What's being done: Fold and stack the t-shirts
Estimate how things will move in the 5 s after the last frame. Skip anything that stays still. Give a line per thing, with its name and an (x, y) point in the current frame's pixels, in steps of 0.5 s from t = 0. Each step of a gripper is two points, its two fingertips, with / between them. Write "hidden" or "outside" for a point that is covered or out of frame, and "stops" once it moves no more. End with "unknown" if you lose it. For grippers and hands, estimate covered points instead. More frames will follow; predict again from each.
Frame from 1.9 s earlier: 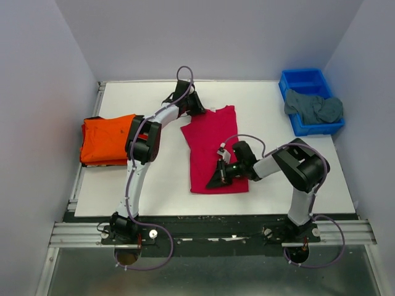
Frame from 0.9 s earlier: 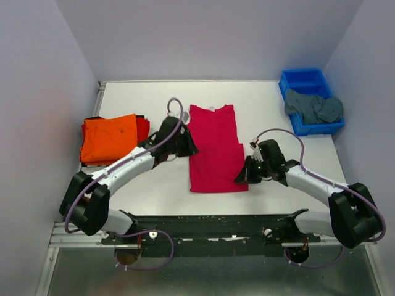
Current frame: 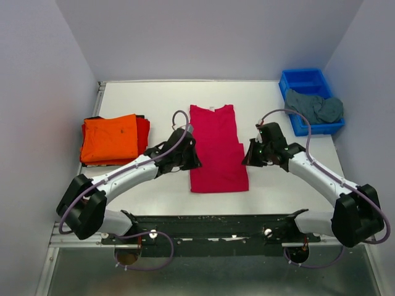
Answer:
crimson t-shirt: (216, 150) (216, 150) (216, 150) (216, 149) (216, 149) (216, 149) (216, 149) (215, 144) (215, 138) (215, 131) (215, 125)
robot's left gripper: (201, 165)/(201, 165) (197, 160)/(197, 160) (199, 152)/(199, 152) (192, 150)/(192, 150) (187, 168)/(194, 167) (184, 189)/(193, 187) (192, 190)/(194, 190) (192, 186)/(192, 186) (189, 149)/(189, 149) (192, 117)/(192, 117) (190, 107)/(199, 102)
robot's right gripper: (243, 163)/(243, 163) (240, 155)/(240, 155) (236, 146)/(236, 146) (240, 148)/(240, 148) (244, 168)/(249, 169) (244, 188)/(248, 189) (244, 188)/(244, 188) (246, 181)/(246, 181) (248, 148)/(248, 148) (241, 120)/(241, 120) (233, 104)/(242, 111)

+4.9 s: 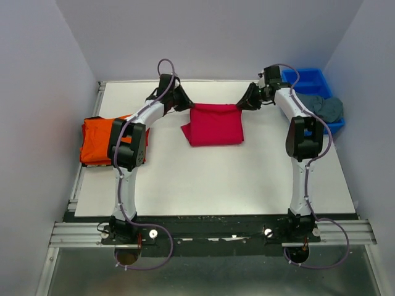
crimson t-shirt: (215, 125) (215, 125) (215, 125) (214, 127) (212, 132) (213, 142) (215, 153) (214, 152) (213, 153) (207, 150) (190, 136)
robot's left gripper: (192, 105)/(193, 105) (187, 116)/(196, 111) (189, 113)/(197, 110) (197, 111)/(197, 111) (195, 115)/(195, 115) (195, 127)/(195, 127) (197, 136)/(197, 136) (197, 136)/(197, 136) (197, 135)/(197, 135) (190, 136)/(190, 136) (169, 120)/(169, 120)
robot's right gripper: (236, 106)/(240, 109) (236, 110)/(245, 116) (231, 112)/(239, 116) (231, 114)/(231, 114) (232, 114)/(232, 114) (232, 134)/(232, 134) (233, 136)/(243, 140) (233, 135)/(241, 139) (231, 138)/(231, 138) (226, 134)/(226, 134) (218, 123)/(218, 123)

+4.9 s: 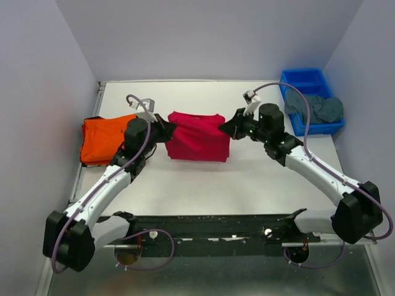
crimson t-shirt: (197, 138) (161, 128) (123, 135) (112, 140) stops
robot's left gripper: (175, 124)/(175, 124) (130, 110)/(130, 110) (77, 120)/(77, 120) (72, 126)/(72, 126) (81, 119)/(81, 119) (76, 116)/(93, 107) (86, 112)/(86, 112) (98, 124)/(98, 124) (87, 125)/(87, 125) (94, 149)/(94, 149) (106, 128)/(106, 128)
robot's right gripper: (220, 126)/(220, 126) (187, 113)/(187, 113) (134, 122)/(134, 122) (126, 127)/(126, 127) (127, 121)/(127, 121) (137, 116)/(146, 116) (126, 126)/(126, 126) (131, 147)/(131, 147) (127, 118)/(127, 118) (135, 126)/(135, 126) (146, 118)/(146, 118)

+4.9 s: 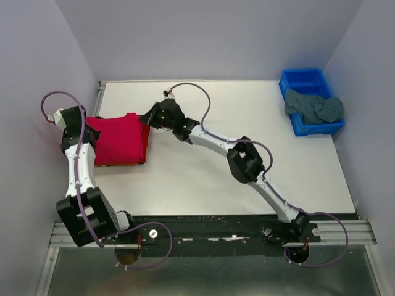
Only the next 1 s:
robot's left gripper: (93, 137)/(93, 137) (153, 126)/(154, 126) (176, 145)/(193, 147)
robot's right gripper: (139, 120)/(139, 120) (202, 109)/(202, 109) (242, 142)/(256, 143)

